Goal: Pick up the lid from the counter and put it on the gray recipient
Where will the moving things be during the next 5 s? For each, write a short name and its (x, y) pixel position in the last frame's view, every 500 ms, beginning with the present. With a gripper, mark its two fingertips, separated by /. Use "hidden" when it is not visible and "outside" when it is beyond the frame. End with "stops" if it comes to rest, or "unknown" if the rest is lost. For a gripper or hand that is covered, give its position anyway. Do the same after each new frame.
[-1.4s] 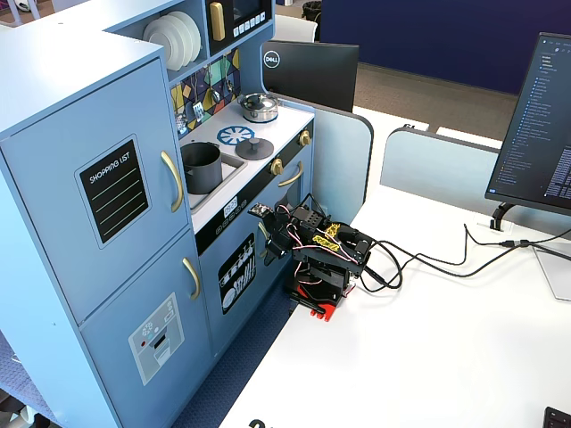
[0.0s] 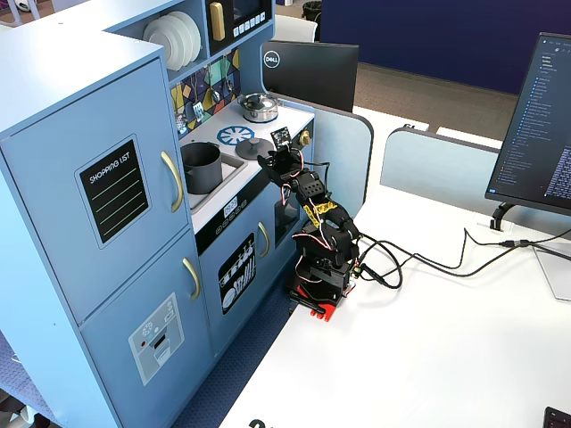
gray pot lid: (254, 148) (254, 148) (254, 148) (254, 148) (254, 148) (253, 146) (234, 141) (214, 135) (201, 143) (198, 148) (199, 150)
black robot gripper: (260, 158)/(258, 158) (264, 147)/(245, 154) (262, 148)/(242, 154) (258, 143)/(239, 150) (256, 140)/(244, 145) (254, 139)/(248, 143) (234, 134)/(229, 137) (215, 129)/(209, 131) (201, 136)/(194, 139) (197, 141)/(190, 145) (198, 141)/(189, 149)

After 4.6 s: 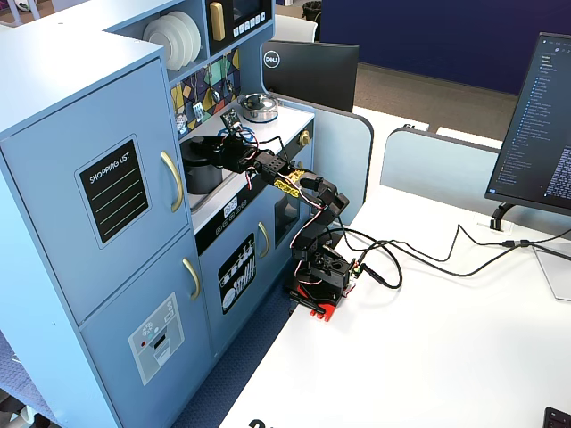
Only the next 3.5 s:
black robot gripper: (196, 142)/(190, 145) (199, 141)/(188, 150) (201, 141)/(186, 154) (203, 140)/(185, 158) (244, 169)/(227, 184) (266, 249)/(260, 244) (269, 261)/(268, 259) (269, 261)/(268, 259)

